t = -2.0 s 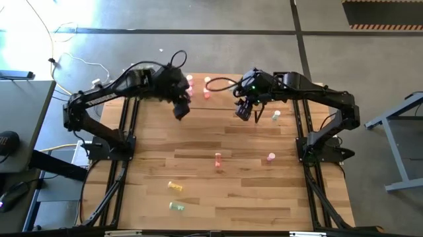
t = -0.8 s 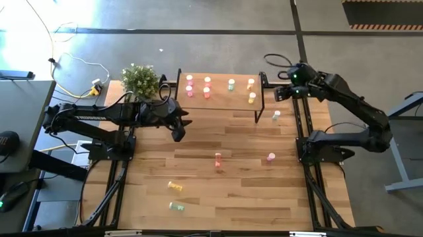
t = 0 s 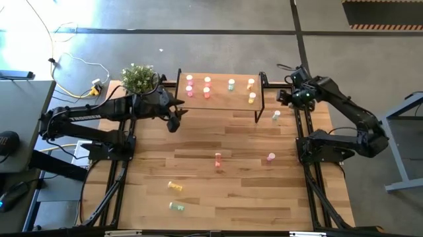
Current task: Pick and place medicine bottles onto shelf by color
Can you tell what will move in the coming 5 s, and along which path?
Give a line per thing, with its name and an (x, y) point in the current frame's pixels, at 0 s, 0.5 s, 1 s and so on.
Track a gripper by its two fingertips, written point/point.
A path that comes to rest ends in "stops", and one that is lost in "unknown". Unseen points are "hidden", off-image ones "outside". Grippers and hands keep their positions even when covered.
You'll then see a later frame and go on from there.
green medicine bottle: (276, 115) (276, 115) (276, 115) (276, 115) (276, 115) (278, 113) (281, 106) hidden hidden (253, 66) hidden
robot's right gripper: (281, 105)/(288, 108) (276, 106)/(283, 108) (275, 111)/(282, 113) (274, 112)/(281, 114) (274, 115)/(279, 116) (275, 115)/(279, 116) (279, 103)/(284, 103) (275, 78)/(280, 78) (263, 58)/(267, 57) (247, 76)/(250, 73) (235, 94)/(238, 90)

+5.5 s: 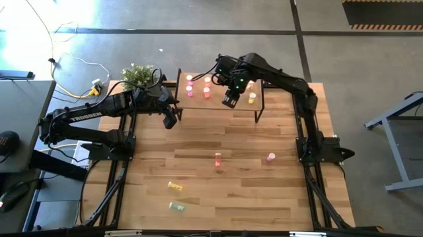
robot's right gripper: (231, 98)/(233, 95) (230, 98)/(232, 95) (230, 99)/(232, 95) (231, 98)/(233, 95) (230, 99)/(233, 94) (230, 97)/(233, 92) (230, 96)/(233, 91) (233, 93)/(236, 88) (239, 91)/(242, 86) (259, 102)/(263, 97) (254, 111)/(257, 106)

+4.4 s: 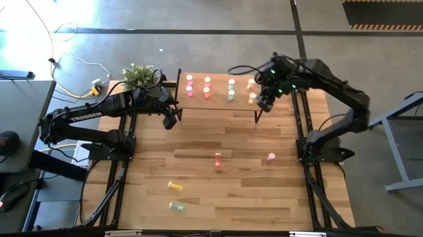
robot's left gripper: (179, 103)/(182, 110) (179, 103)/(182, 110) (179, 103)/(182, 110) (179, 103)/(182, 110) (179, 103)/(182, 110) (179, 103)/(182, 110) (181, 115)/(184, 121) (183, 130)/(185, 137) (183, 139)/(183, 147) (182, 144)/(182, 152) (182, 143)/(182, 152)
robot's right gripper: (258, 99)/(261, 94) (256, 110)/(258, 105) (250, 111)/(252, 106) (249, 108)/(252, 103) (248, 107)/(251, 102) (246, 110)/(249, 105) (250, 126)/(252, 121) (257, 142)/(260, 137) (273, 143)/(277, 139) (282, 140)/(288, 138) (281, 151)/(287, 149)

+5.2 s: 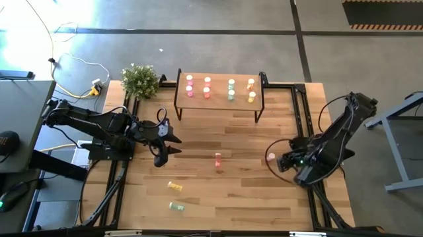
pink medicine bottle: (270, 157) (270, 157) (270, 157) (270, 157) (270, 157) (270, 157) (268, 159) (254, 164) (239, 162) (231, 151) (224, 143)
robot's left gripper: (182, 143)/(182, 152) (182, 144)/(182, 152) (182, 145)/(182, 153) (182, 145)/(182, 153) (182, 145)/(182, 153) (182, 144)/(182, 152) (182, 143)/(182, 152) (182, 144)/(182, 152) (185, 148)/(185, 155) (196, 146)/(196, 152) (198, 137)/(198, 142)
robot's right gripper: (279, 157)/(286, 154) (274, 166)/(281, 162) (268, 171)/(275, 167) (265, 166)/(273, 162) (264, 159)/(271, 156) (266, 156)/(270, 155) (265, 158)/(268, 157) (248, 168)/(251, 166) (233, 174)/(234, 171) (226, 166)/(226, 163) (223, 152)/(223, 149)

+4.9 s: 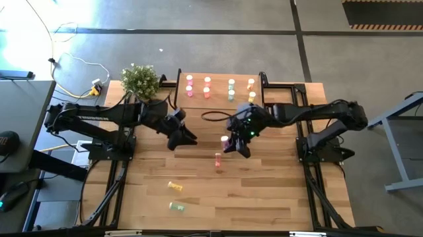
pink medicine bottle: (225, 142) (219, 148) (217, 157) (216, 158) (214, 160) (212, 160) (212, 160) (212, 160) (211, 159) (210, 153) (202, 135)
robot's left gripper: (197, 139)/(197, 144) (198, 138)/(199, 144) (208, 146)/(209, 154) (213, 152)/(214, 160) (214, 155)/(214, 163) (213, 156)/(213, 164) (213, 158)/(213, 162) (213, 158)/(213, 162) (211, 156)/(211, 160) (210, 150)/(211, 154) (202, 132)/(204, 136)
robot's right gripper: (225, 152)/(224, 150) (220, 157)/(220, 154) (220, 165)/(220, 162) (218, 171)/(218, 168) (215, 171)/(215, 169) (213, 171)/(213, 168) (213, 171)/(213, 168) (213, 171)/(213, 168) (216, 167)/(217, 161) (225, 154)/(226, 148) (230, 132)/(233, 125)

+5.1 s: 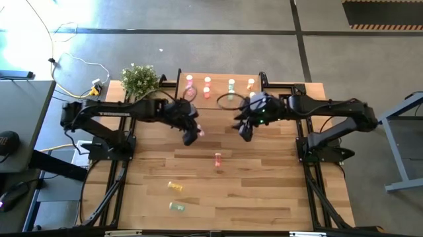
pink medicine bottle: (200, 130) (188, 104) (186, 94) (188, 101) (189, 100) (189, 101) (189, 101) (189, 101) (189, 101) (186, 101) (182, 102)
robot's left gripper: (199, 127)/(201, 131) (183, 97)/(185, 101) (187, 92)/(188, 97) (188, 99)/(188, 104) (189, 98)/(190, 103) (189, 97)/(190, 102) (189, 99)/(190, 104) (189, 97)/(190, 104) (188, 96)/(189, 103) (183, 98)/(184, 106) (167, 102)/(169, 109)
robot's right gripper: (231, 126)/(234, 119) (233, 110)/(238, 105) (235, 102)/(241, 97) stops

